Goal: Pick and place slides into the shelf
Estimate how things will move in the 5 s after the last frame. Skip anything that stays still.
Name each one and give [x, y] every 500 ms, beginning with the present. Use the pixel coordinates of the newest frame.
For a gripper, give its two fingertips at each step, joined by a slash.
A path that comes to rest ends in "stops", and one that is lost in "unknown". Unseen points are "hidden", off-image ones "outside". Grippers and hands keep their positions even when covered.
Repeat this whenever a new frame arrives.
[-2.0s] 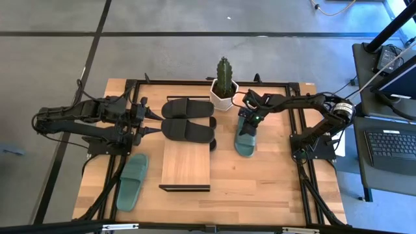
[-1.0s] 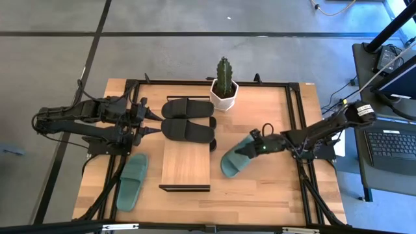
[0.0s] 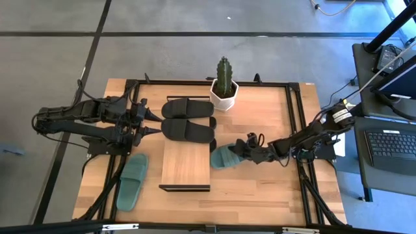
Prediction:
teal slide sandal: [231, 155] [229, 157] [229, 157] [231, 159] [233, 159] [233, 159] [233, 159] [231, 160] [227, 162] [223, 164] [216, 164]
robot's right gripper: [228, 147]/[229, 148] [227, 150]/[228, 151] [227, 152]/[228, 152] [225, 156]/[228, 158] [234, 155]/[239, 155] [256, 151]/[262, 150] [256, 151]/[263, 149] [254, 152]/[261, 150] [255, 153]/[255, 152] [246, 155]/[247, 155] [237, 159]/[237, 160]

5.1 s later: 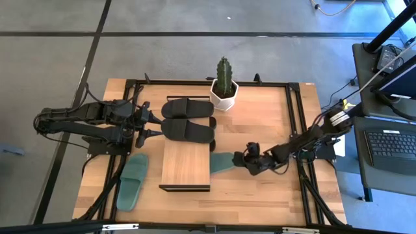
teal slide sandal: [213, 164] [200, 165] [196, 164] stops
robot's right gripper: [234, 161]/[235, 161] [220, 164]/[221, 164] [217, 164]/[218, 165] [217, 164]/[218, 165] [215, 165]/[220, 166] [217, 165]/[222, 166] [219, 168]/[223, 161] [219, 176]/[220, 167] [210, 179]/[211, 170] [205, 185]/[204, 177] [202, 185]/[201, 177]

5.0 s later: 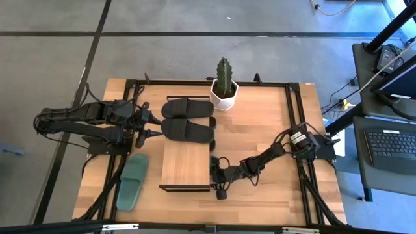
teal slide sandal: [196, 164] [196, 162] [194, 158] [193, 155] stops
robot's left gripper: [164, 125]/[163, 134] [164, 125]/[163, 134] [164, 125]/[163, 134] [164, 125]/[163, 134] [162, 126]/[162, 134] [154, 129]/[156, 135] [157, 132]/[159, 138] [159, 135]/[162, 141] [159, 135]/[162, 141] stops
robot's right gripper: [202, 185]/[201, 177] [201, 182]/[200, 174] [200, 175]/[200, 167] [199, 171]/[200, 163] [203, 176]/[203, 168] [213, 171]/[214, 163] [217, 168]/[218, 160] stops

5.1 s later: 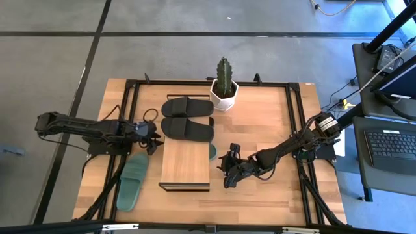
robot's left gripper: [161, 137]/[163, 143] [162, 136]/[165, 141] [163, 132]/[166, 137] [163, 135]/[166, 141] [164, 141]/[164, 147] [139, 160]/[138, 166] [138, 179]/[137, 185] [137, 194]/[136, 203] [132, 179]/[133, 188] [135, 173]/[136, 182] [134, 167]/[134, 176]

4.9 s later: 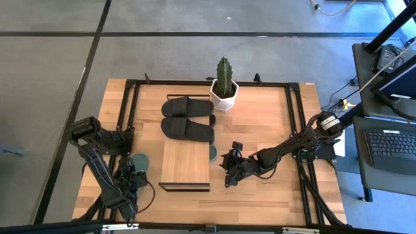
teal slide sandal: [132, 181] [132, 181] [132, 181] [132, 181] [132, 187] [130, 204] [134, 219] [154, 210] [183, 180] [201, 161] [201, 158]
robot's left gripper: [133, 168]/[135, 176] [135, 167]/[136, 175] [138, 168]/[139, 177] [138, 172]/[138, 173] [132, 171]/[132, 172] [134, 184]/[134, 184] [140, 207]/[140, 207] [161, 203]/[161, 203] [200, 170]/[200, 170] [212, 150]/[212, 150] [208, 157]/[208, 157]
robot's right gripper: [220, 165]/[221, 157] [220, 165]/[221, 157] [220, 165]/[221, 157] [220, 164]/[222, 156] [220, 164]/[222, 156] [220, 164]/[222, 156] [220, 164]/[222, 156] [222, 170]/[224, 161] [226, 178]/[227, 169] [233, 171]/[234, 162] [235, 172]/[236, 163]

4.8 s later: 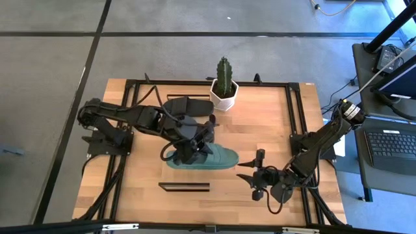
teal slide sandal: [202, 157] [199, 161] [199, 161] [199, 161] [198, 162] [198, 162] [208, 151] [224, 132] [233, 121] [229, 122] [248, 122]
robot's left gripper: [210, 153]/[210, 153] [207, 157]/[207, 157] [207, 157]/[207, 157] [208, 156]/[207, 156] [208, 154]/[207, 156] [209, 151]/[206, 154] [192, 132]/[189, 140] [163, 106]/[165, 115] [155, 107]/[159, 115] stops
robot's right gripper: [237, 174]/[238, 165] [234, 165]/[236, 156] [231, 165]/[233, 155] [226, 167]/[227, 159] [225, 170]/[225, 167] [225, 170]/[225, 167] [226, 169]/[226, 167] [241, 152]/[243, 150] [248, 141]/[249, 139] [245, 141]/[246, 139] [261, 139]/[263, 138]

